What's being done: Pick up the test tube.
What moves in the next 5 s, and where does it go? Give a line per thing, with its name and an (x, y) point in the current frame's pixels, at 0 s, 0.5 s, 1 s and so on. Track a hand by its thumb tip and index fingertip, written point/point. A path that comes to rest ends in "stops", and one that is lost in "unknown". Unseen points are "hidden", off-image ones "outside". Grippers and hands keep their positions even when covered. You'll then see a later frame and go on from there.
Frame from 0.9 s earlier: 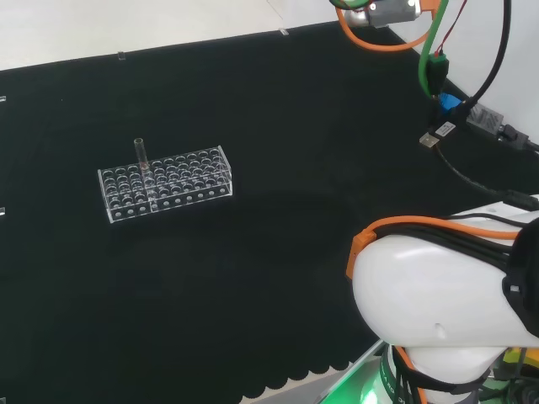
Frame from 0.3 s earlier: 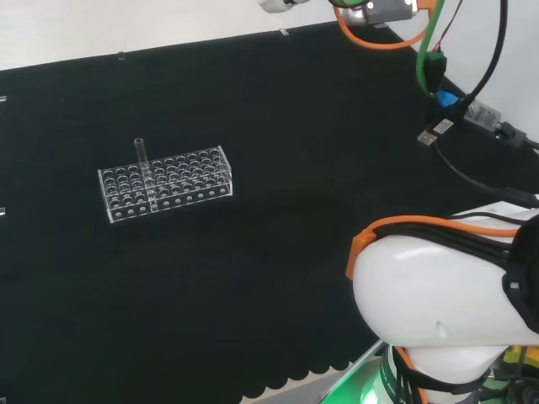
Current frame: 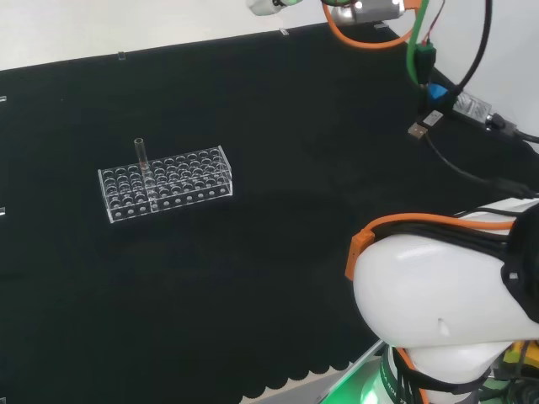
robot hand: (252, 8)/(259, 0) (237, 23)/(246, 0) (220, 39)/(230, 0) (199, 59)/(208, 14) (182, 74)/(189, 31) (165, 94)/(170, 55) (150, 116)/(153, 82) (137, 137)/(139, 105) (127, 156)/(130, 128) (129, 163)/(129, 136) (128, 168)/(127, 141)

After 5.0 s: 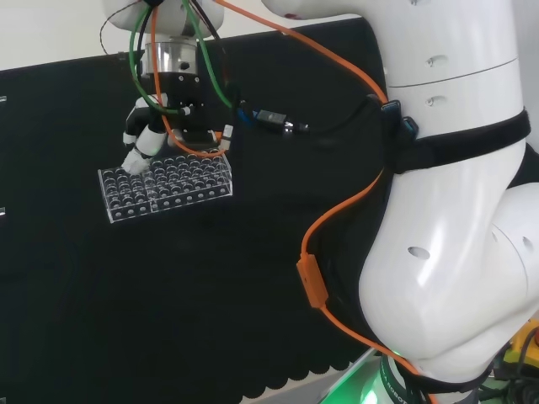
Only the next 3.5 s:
clear test tube: (147, 174) (147, 174) (148, 175) (147, 174) (146, 170) (145, 162) (143, 148) (141, 136)
robot hand: (128, 168)/(127, 141) (129, 167)/(130, 144) (135, 158)/(134, 141) (134, 154)/(133, 140) (132, 151)/(130, 137) (131, 144)/(129, 130) (130, 132)/(128, 117) (129, 120)/(126, 105)

